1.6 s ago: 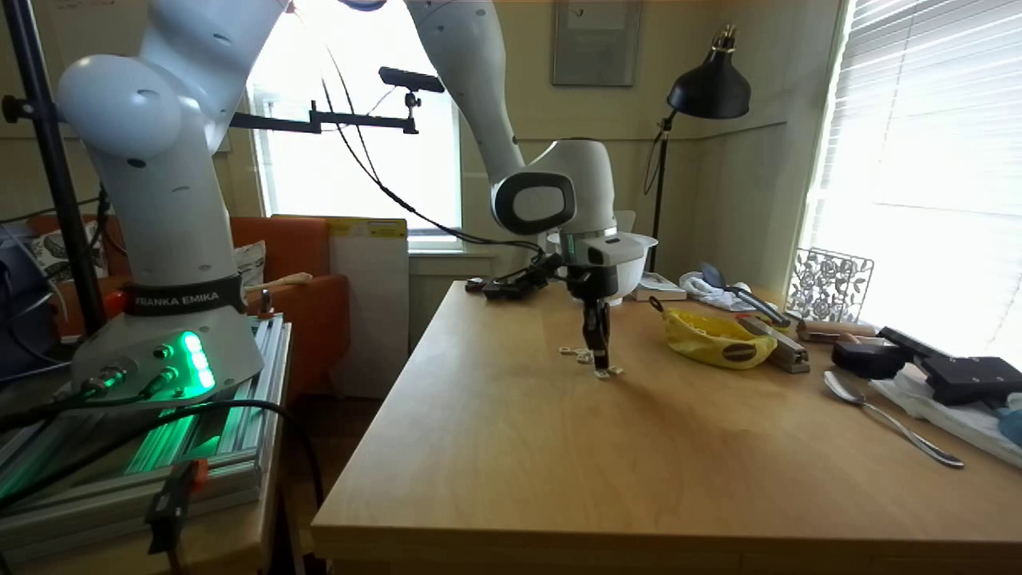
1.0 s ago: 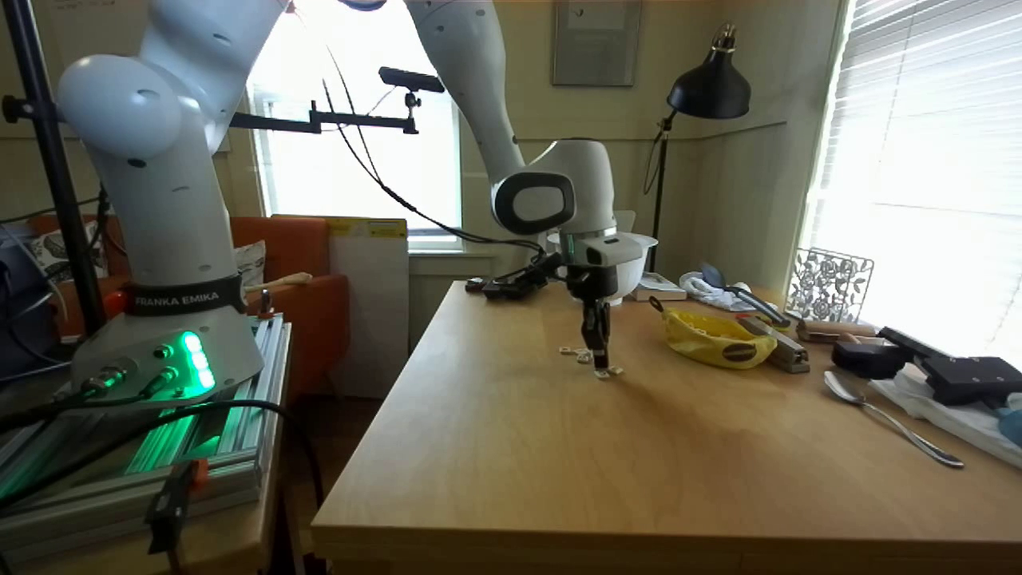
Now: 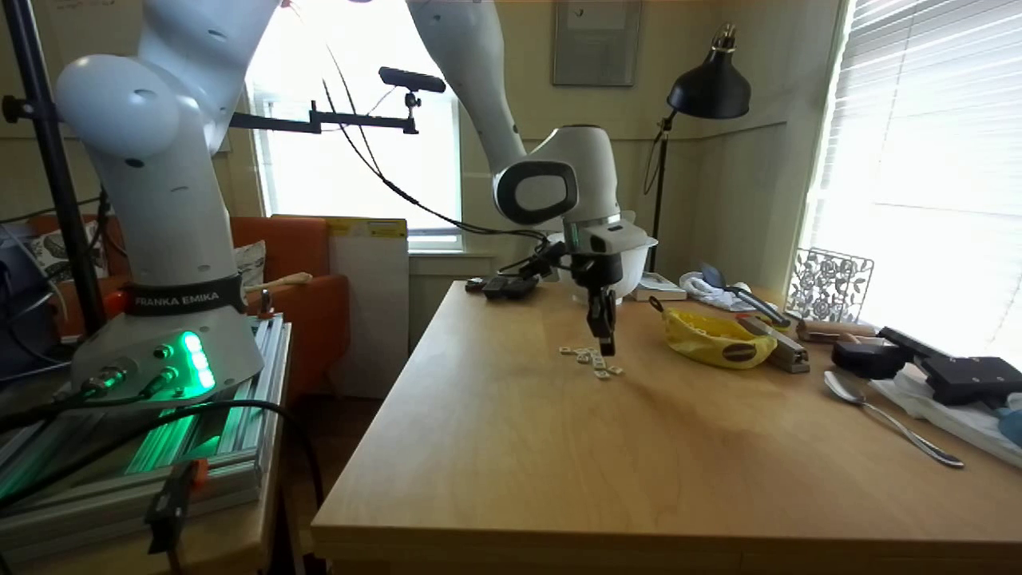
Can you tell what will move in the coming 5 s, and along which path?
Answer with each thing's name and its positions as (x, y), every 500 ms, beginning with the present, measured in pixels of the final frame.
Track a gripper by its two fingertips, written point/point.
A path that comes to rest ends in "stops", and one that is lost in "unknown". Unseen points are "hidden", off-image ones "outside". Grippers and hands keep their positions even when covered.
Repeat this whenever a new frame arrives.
gripper: (608, 354)/(608, 354) (607, 327)/(607, 327) (592, 328)/(592, 328) (586, 344)/(586, 343) (588, 348)/(588, 348) (587, 349)/(587, 349) (579, 349)/(579, 349) (576, 347)/(575, 347) (595, 339)/(594, 339) (590, 346)/(590, 345) (589, 348)/(588, 348)

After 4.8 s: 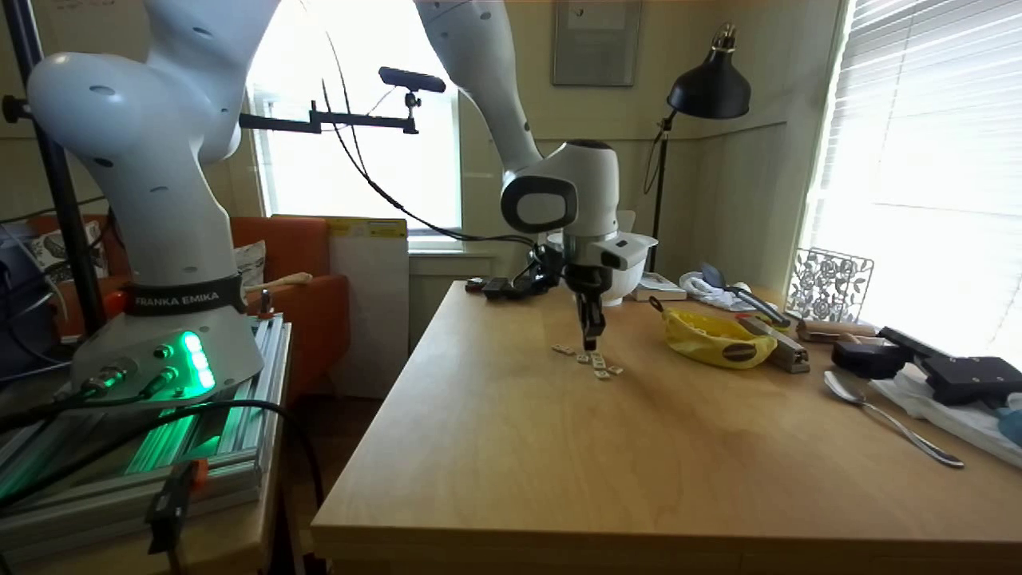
cream letter tile: (569, 351) (563, 351) (553, 352) (548, 353) (548, 353) (548, 353) (548, 353) (548, 353) (544, 353) stops
cream letter tile: (586, 351) (576, 351) (563, 350) (556, 350) (556, 350) (556, 350) (556, 350) (556, 350) hidden (556, 350) (556, 350)
cream letter tile: (583, 359) (583, 359) (583, 359) (583, 359) (583, 359) (583, 359) (583, 359) (583, 359) (564, 356) (550, 355) (548, 355)
gripper: (590, 348)/(590, 348) (580, 349)/(580, 349) (555, 347)/(555, 347) (575, 337)/(575, 337) (585, 332)/(585, 332) (580, 346)/(580, 345) (583, 348)/(583, 348) (583, 356)/(583, 355) (569, 353)/(569, 353) (549, 350)/(548, 350) (582, 320)/(582, 320)

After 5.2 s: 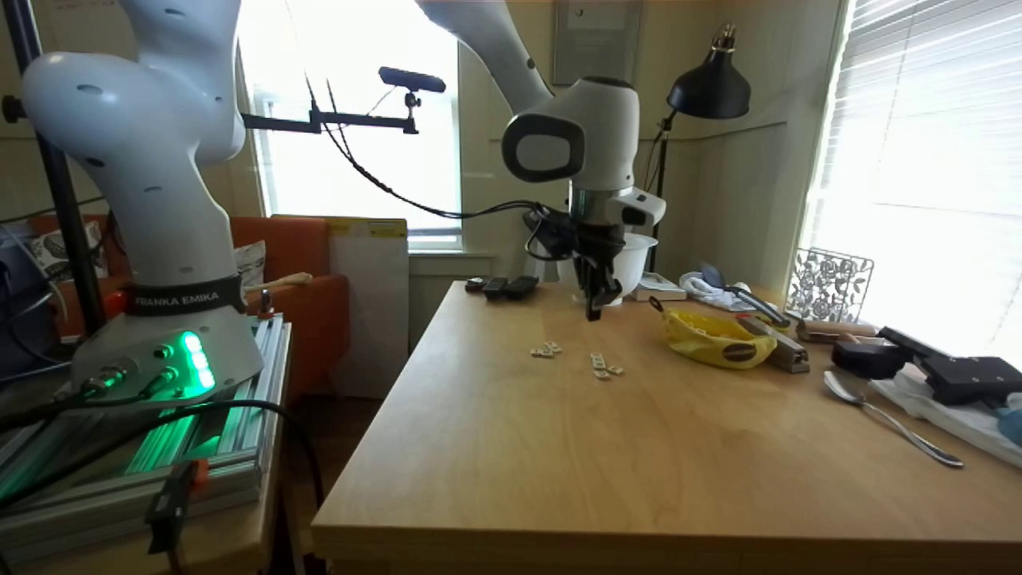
cream letter tile: (602, 375) (602, 375) (602, 375) (602, 375) (604, 374) (607, 374) (614, 373) (624, 370) (634, 367) (644, 364) (645, 364)
cream letter tile: (615, 371) (615, 371) (615, 371) (615, 371) (616, 371) (618, 371) (625, 369) (636, 368) (646, 366) (657, 364) (658, 364)
gripper: (594, 320)/(594, 319) (602, 343)/(602, 343) (598, 368)/(598, 368) (598, 376)/(598, 375) (601, 373)/(601, 373) (602, 372)/(602, 372) (608, 371)/(608, 371) (622, 370)/(622, 370) (642, 367)/(642, 367) (636, 357)/(636, 357) (615, 343)/(614, 341)

